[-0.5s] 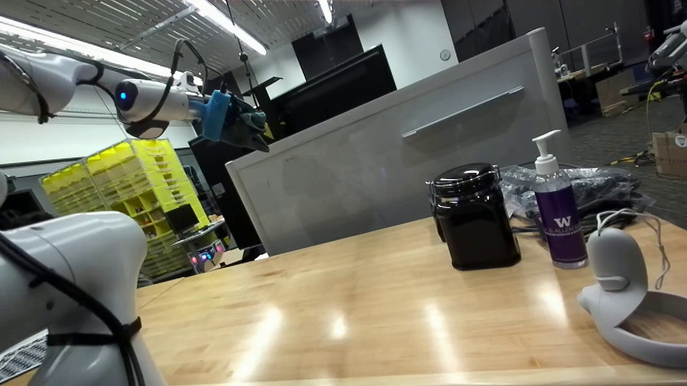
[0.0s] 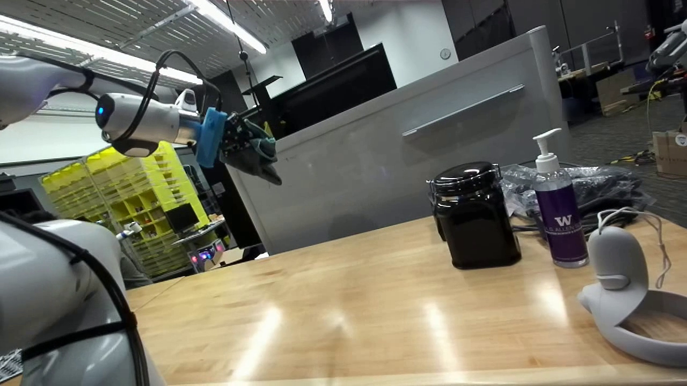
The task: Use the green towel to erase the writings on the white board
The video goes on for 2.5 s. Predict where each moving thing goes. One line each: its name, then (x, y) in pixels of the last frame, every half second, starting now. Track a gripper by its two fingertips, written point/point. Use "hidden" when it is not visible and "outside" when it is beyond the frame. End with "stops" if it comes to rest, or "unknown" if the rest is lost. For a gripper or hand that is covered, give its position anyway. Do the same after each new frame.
green towel: (251, 150) (294, 253) (315, 261) stops
gripper: (259, 143)/(259, 145) (277, 206)/(268, 219) (283, 247)/(260, 268) stops

